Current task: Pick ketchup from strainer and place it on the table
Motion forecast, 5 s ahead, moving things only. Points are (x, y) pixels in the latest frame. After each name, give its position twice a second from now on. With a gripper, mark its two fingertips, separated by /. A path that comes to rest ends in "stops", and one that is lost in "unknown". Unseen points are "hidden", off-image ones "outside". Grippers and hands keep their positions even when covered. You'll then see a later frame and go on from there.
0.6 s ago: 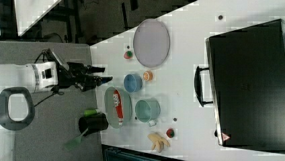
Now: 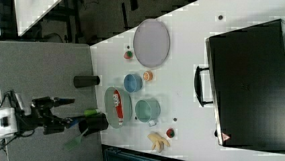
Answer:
red ketchup bottle: (118, 106) (118, 106) (118, 106) (118, 106) (118, 106) (118, 106) (117, 106) (108, 104) (100, 102) (100, 91) (105, 80)
black robot gripper: (75, 101)/(78, 121) (78, 105)/(83, 116) (83, 108)/(90, 113) (95, 110)/(101, 113) (108, 111)/(111, 113) (116, 111)/(118, 112) (116, 109)/(118, 110) (109, 108)/(111, 109) (101, 107)/(104, 108) (102, 98)/(105, 98) (107, 88)/(110, 88)

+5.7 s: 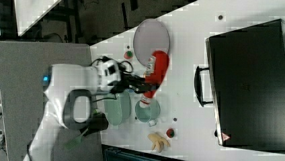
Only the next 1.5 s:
red ketchup bottle: (155, 75) (161, 82) (167, 88) (173, 94)
black robot gripper: (155, 86)/(158, 87) (159, 88)/(162, 90) (163, 91)/(165, 92) (166, 93)/(169, 95)

